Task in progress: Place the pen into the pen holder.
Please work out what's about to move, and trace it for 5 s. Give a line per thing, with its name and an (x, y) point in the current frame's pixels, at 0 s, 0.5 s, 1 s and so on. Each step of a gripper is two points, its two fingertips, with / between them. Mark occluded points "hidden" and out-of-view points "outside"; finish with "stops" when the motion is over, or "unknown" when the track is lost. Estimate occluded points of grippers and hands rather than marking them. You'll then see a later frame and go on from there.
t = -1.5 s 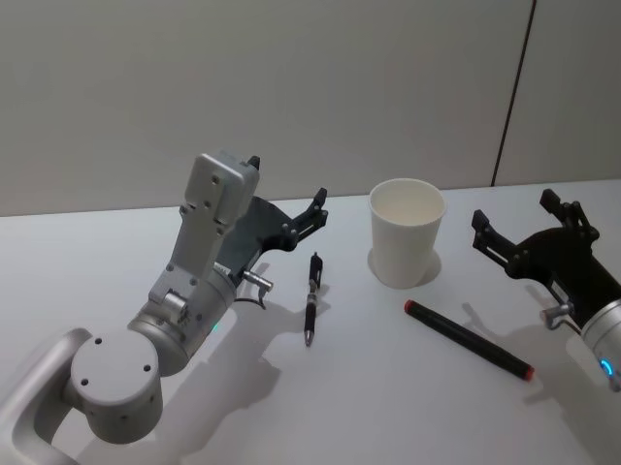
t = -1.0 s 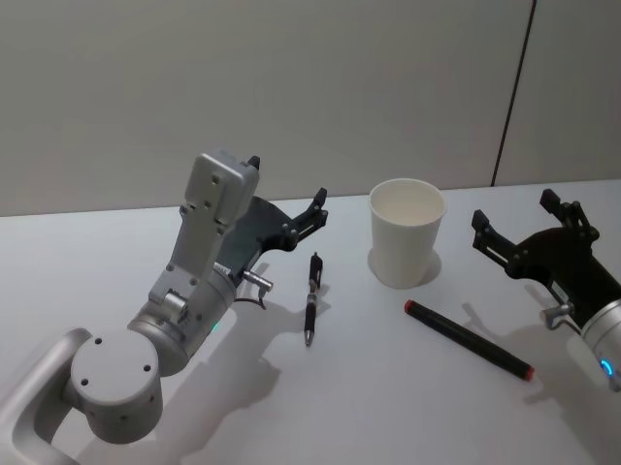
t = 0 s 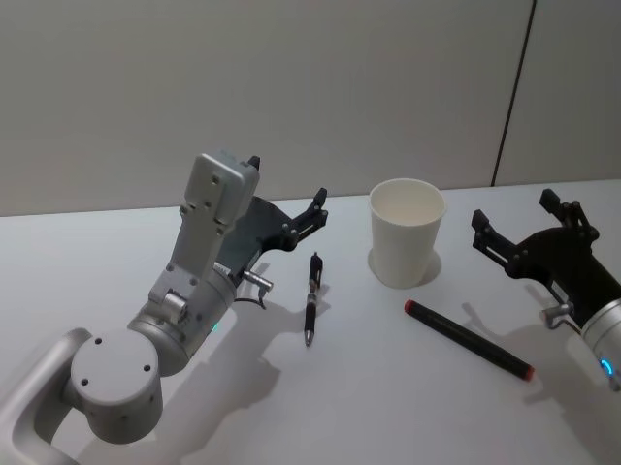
robot's right gripper: (477, 215)/(543, 194) (484, 220)/(549, 199) (485, 237)/(548, 210) (480, 267)/(539, 237) (470, 297)/(525, 264) (455, 319)/(506, 282) (447, 332)/(496, 294) (435, 340)/(483, 302) (429, 342)/(476, 305) (431, 339)/(467, 310) (433, 337)/(465, 313)

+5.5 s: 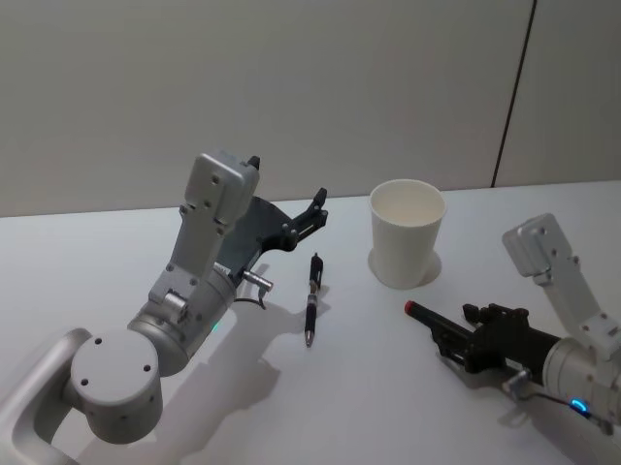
black marker with red ends: (469, 340) (470, 337) (472, 335) (465, 328) (449, 314) (450, 268) (468, 206) (457, 167) (438, 133) (417, 127) (398, 130)
robot's right gripper: (437, 333)/(465, 313) (442, 328)/(464, 314) (450, 324)/(460, 318) (445, 317)/(454, 311) (428, 301)/(437, 294) (429, 256)/(437, 249) (454, 185)/(464, 179) (452, 146)/(463, 140) (426, 115)/(437, 109) (405, 105)/(415, 99) (385, 112)/(395, 105)

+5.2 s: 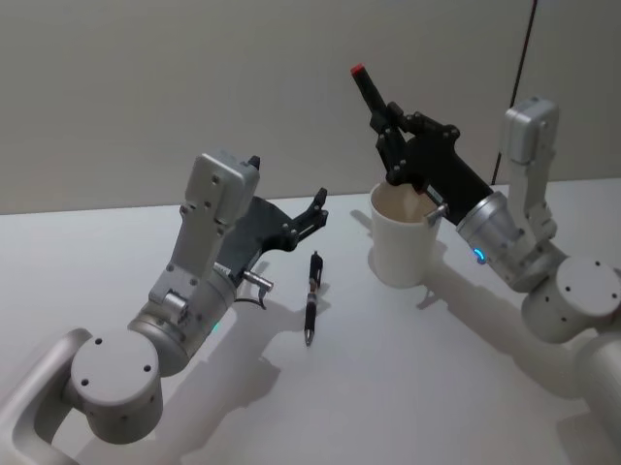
black marker with red ends: (390, 132) (380, 143) (384, 152) (390, 192) (409, 208) stops
robot's right gripper: (377, 115)/(387, 108) (367, 125)/(376, 119) (370, 134)/(380, 128) (362, 141)/(392, 124) (357, 146)/(409, 118) (390, 134)/(446, 110) (419, 139)/(477, 118) (436, 160)/(495, 139) (462, 194)/(525, 174) (478, 215)/(543, 194) (478, 215)/(543, 194)

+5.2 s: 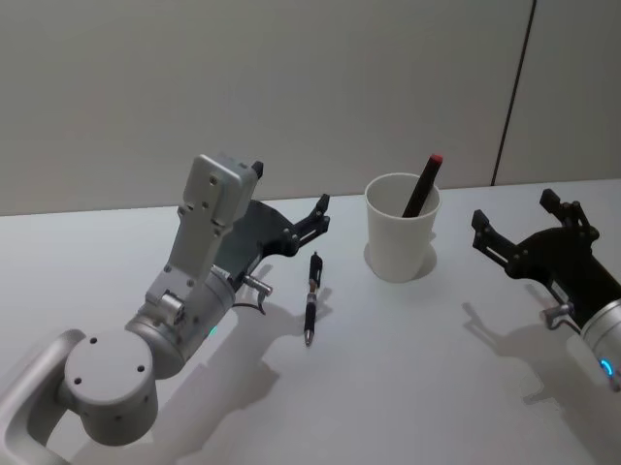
robot's left gripper: (260, 168)/(322, 200) (266, 190)/(326, 224) (282, 221)/(339, 257) (295, 246)/(350, 281) (293, 257)/(348, 289) (290, 271)/(345, 300) (287, 280)/(342, 309) (284, 290)/(340, 319) (284, 294)/(340, 322) (289, 297)/(345, 327) (289, 297)/(343, 328)

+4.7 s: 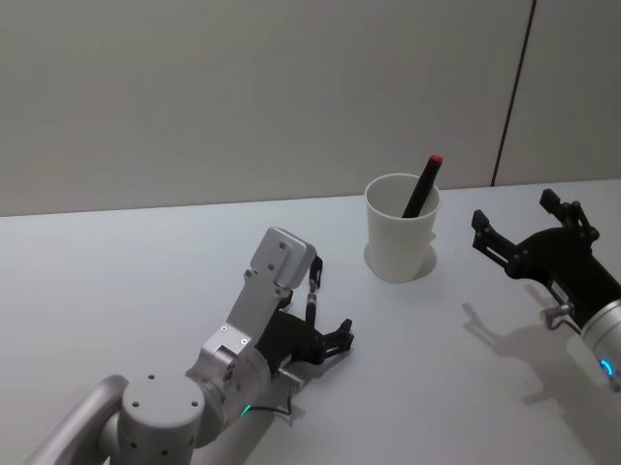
robot's left gripper: (290, 298)/(345, 328) (288, 298)/(342, 328) (285, 303)/(340, 331) (287, 306)/(342, 333) (295, 310)/(338, 331) (297, 311)/(335, 330) (299, 312)/(329, 326) (302, 313)/(327, 325) (305, 315)/(324, 324) (307, 316)/(322, 322) (309, 317)/(319, 322)

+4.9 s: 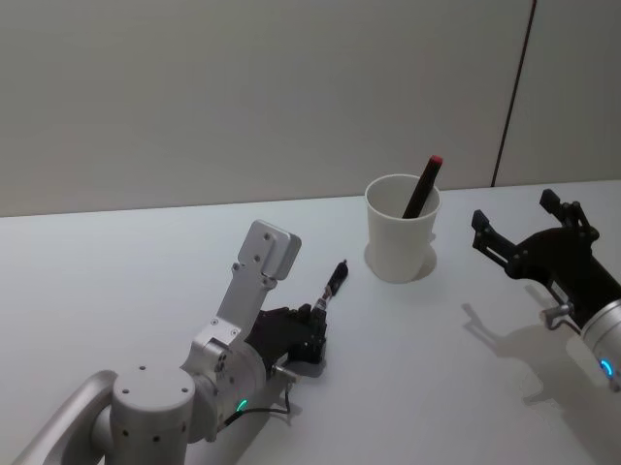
black and silver ballpoint pen: (323, 300) (320, 299) (305, 285) (267, 249) (232, 208) (241, 177) (294, 159) (362, 159) (406, 171) (424, 178) (430, 180)
robot's left gripper: (309, 317)/(319, 322) (306, 317)/(314, 320) (292, 304)/(300, 307) (258, 270)/(267, 272) (212, 228)/(222, 230) (223, 200)/(233, 203) (274, 183)/(283, 187) (338, 181)/(347, 187) (381, 190)/(390, 196) (400, 196)/(408, 203) (406, 198)/(414, 205)

